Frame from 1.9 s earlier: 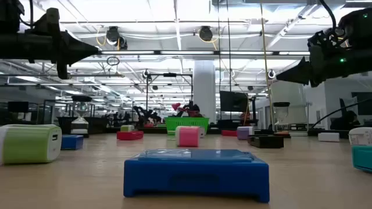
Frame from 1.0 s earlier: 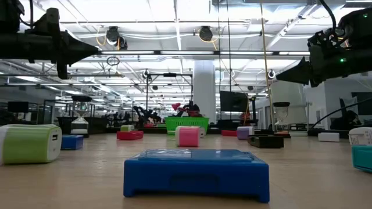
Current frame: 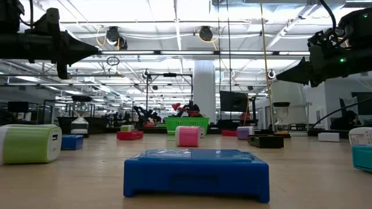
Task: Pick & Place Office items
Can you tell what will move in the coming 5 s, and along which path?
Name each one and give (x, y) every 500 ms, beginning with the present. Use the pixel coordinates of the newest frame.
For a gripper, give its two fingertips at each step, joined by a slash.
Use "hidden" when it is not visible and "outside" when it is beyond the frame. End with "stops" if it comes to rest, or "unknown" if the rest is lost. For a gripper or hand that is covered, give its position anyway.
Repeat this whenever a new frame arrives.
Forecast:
robot's right gripper: (279, 84)/(279, 84) (279, 84)/(279, 84) (279, 84)/(279, 84) (279, 85)/(279, 85) (279, 84)/(279, 84) (279, 84)/(279, 84) (279, 84)/(279, 84) (279, 84)/(279, 84) (279, 84)/(279, 84) (273, 50)/(273, 50) (260, 47)/(260, 47)

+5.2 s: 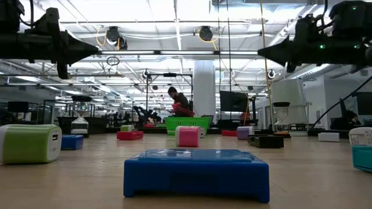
purple and white USB charger: (245, 133) (245, 133) (245, 133) (245, 133) (245, 133) (245, 133) (245, 133) (245, 133) (245, 131) (244, 128) (257, 83)
robot's right gripper: (257, 50)/(257, 50) (231, 55)/(231, 55) (232, 88)/(232, 88) (227, 70)/(228, 71) (235, 83)/(239, 84) (249, 93)/(250, 92) (241, 103)/(246, 103) (241, 123)/(247, 122) (249, 135)/(253, 134) (248, 134)/(251, 133) (257, 80)/(260, 83)

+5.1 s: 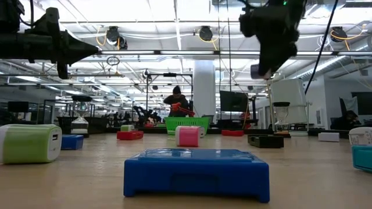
robot's right gripper: (265, 72)/(268, 75) (343, 32)/(347, 41) outside outside outside outside outside outside outside (271, 51)/(271, 51) (231, 33)/(231, 33)

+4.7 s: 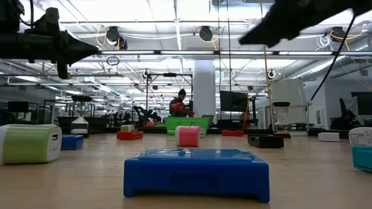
robot's left gripper: (98, 50)/(98, 49) (98, 50)/(98, 49) (98, 43)/(97, 42) (96, 33)/(96, 32) (92, 22)/(92, 21) (101, 28)/(101, 27) (103, 39)/(102, 38) (84, 48)/(84, 47) (65, 79)/(50, 66) (57, 121)/(35, 117) (55, 146)/(37, 147)
robot's right gripper: (237, 37)/(237, 38) (229, 35)/(229, 36) stops

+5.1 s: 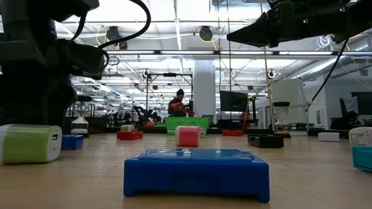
small blue plastic box: (67, 142) (69, 141) (94, 79) (120, 35) (112, 49) (103, 83) (93, 103) hidden hidden hidden hidden
robot's left gripper: (53, 148)/(35, 150) (51, 147)/(39, 149) (97, 83)/(93, 80) (123, 34)/(126, 31) (107, 55)/(113, 55) (98, 88)/(105, 90) (90, 105)/(98, 107) (90, 117)/(98, 119) (90, 122)/(98, 124) (94, 125)/(103, 126) (92, 120)/(105, 121)

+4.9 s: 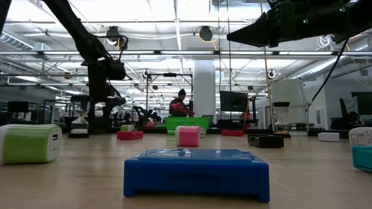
hourglass with dark caps: (282, 120) (282, 120) (282, 120) (282, 120) (282, 120) (282, 120) (282, 120) (282, 120) (282, 120) (256, 109) (223, 95)
robot's left gripper: (94, 123)/(106, 124) (102, 96)/(112, 96) (144, 64)/(145, 63) (161, 56)/(161, 56) (145, 61)/(145, 61) (144, 63)/(143, 62) (144, 61)/(143, 60) (143, 64)/(143, 63) stops
robot's right gripper: (227, 37)/(227, 37) (227, 37)/(227, 37) (227, 37)/(227, 37) (227, 38)/(227, 38) (227, 48)/(227, 48) (251, 63)/(251, 63) (277, 81)/(282, 80) (274, 96)/(286, 94) (275, 109)/(285, 107) (274, 107)/(281, 106) (225, 77)/(233, 79)

